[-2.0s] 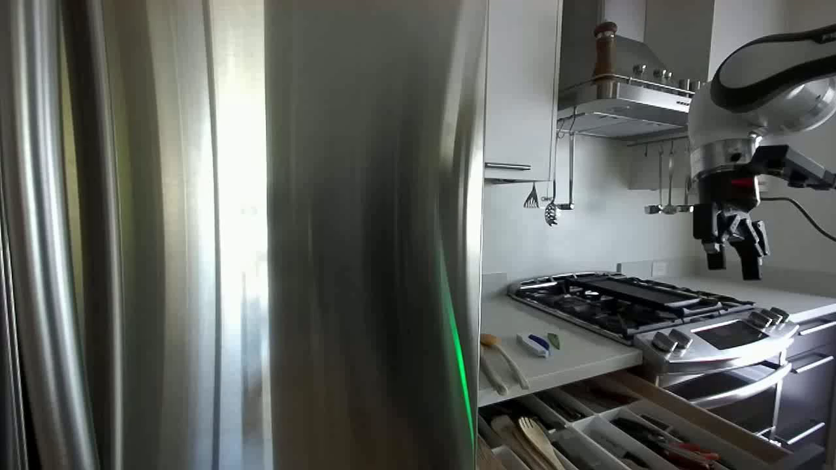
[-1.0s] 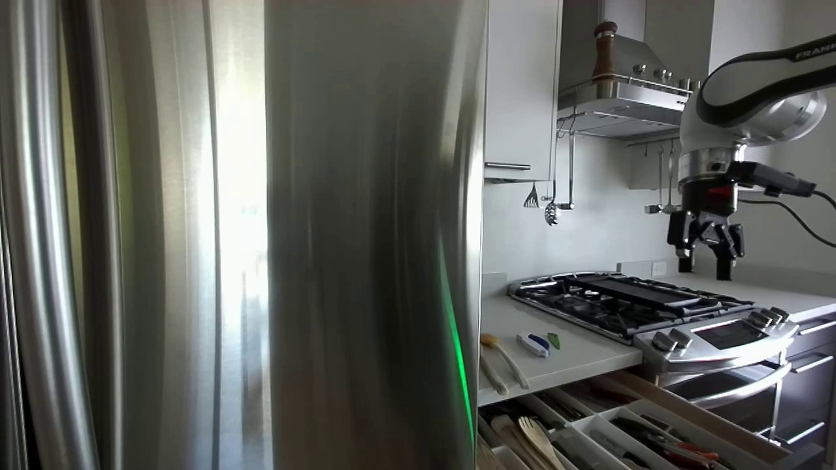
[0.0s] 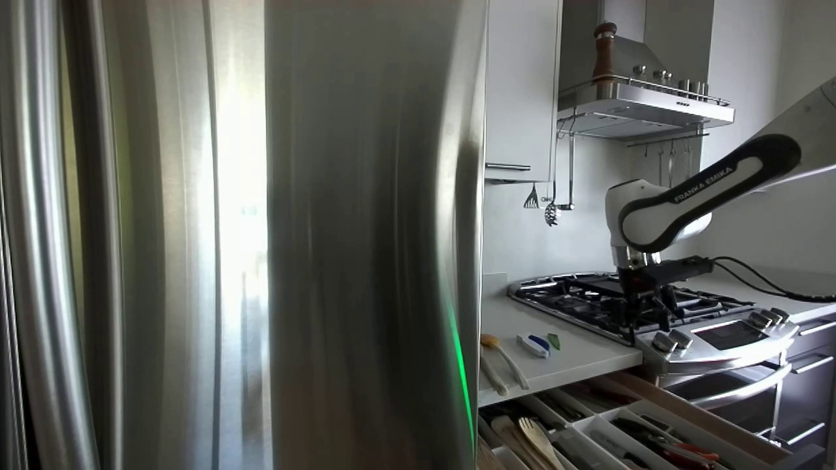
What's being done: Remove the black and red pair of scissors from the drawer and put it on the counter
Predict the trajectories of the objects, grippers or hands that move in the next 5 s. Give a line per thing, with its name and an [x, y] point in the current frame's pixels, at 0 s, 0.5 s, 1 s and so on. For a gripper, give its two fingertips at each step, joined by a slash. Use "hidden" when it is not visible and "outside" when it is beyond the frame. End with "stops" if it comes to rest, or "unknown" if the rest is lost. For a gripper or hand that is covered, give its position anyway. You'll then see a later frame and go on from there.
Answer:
gripper: [665, 331]/[633, 341] [654, 352]/[624, 364] [651, 360]/[622, 371] [649, 364]/[624, 380] [645, 373]/[623, 392] [639, 373]/[619, 395] [633, 376]/[617, 400] [626, 380]/[613, 402] [619, 391]/[610, 406] [614, 397]/[612, 401] [617, 395]/[616, 396]

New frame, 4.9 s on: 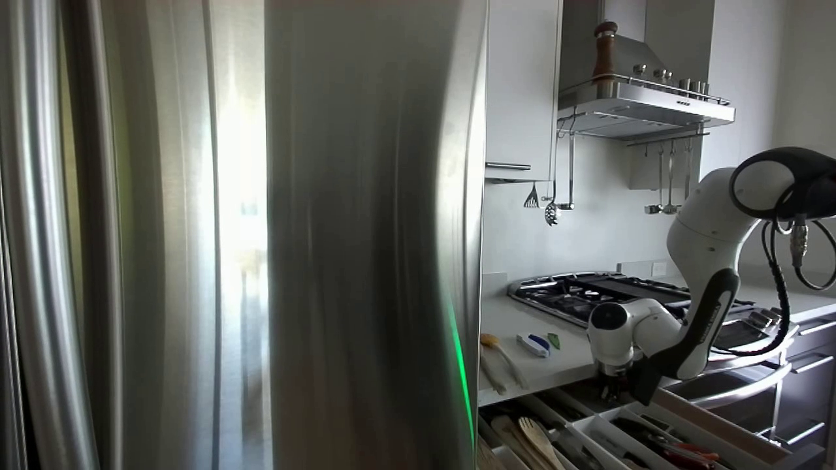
black and red scissors: [601, 393] [609, 388] [620, 386] [630, 382] [635, 377] [635, 373] [632, 362] [628, 319] [619, 279] [607, 271] [599, 275]
gripper: [616, 396]/[615, 397] [622, 392]/[622, 394] [631, 394]/[630, 395] [645, 395]/[645, 397] [649, 388]/[649, 390] [633, 366]/[632, 368] [627, 344]/[627, 345] [631, 298]/[630, 299] [624, 257]/[623, 257] [621, 259]/[620, 259] [607, 259]/[605, 259]

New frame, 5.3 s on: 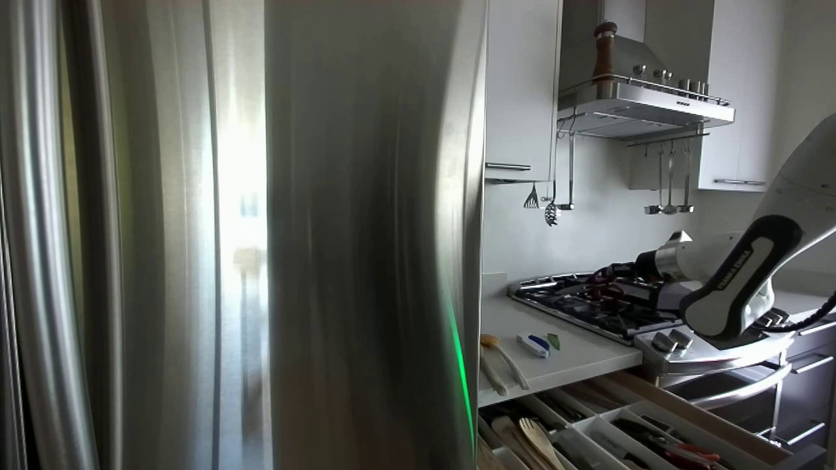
black and red scissors: [597, 282] [595, 295] [593, 309] [591, 321] [583, 326] [575, 330] [575, 333] stops
gripper: [606, 275]/[604, 275] [597, 290]/[596, 290] [599, 295]/[597, 295] [595, 308]/[594, 308] [580, 318]/[579, 319] [583, 316]/[571, 324] [589, 318]/[567, 331] [602, 326]/[579, 334] [597, 327]/[574, 332] [616, 335]/[593, 338] [667, 365]/[641, 369]

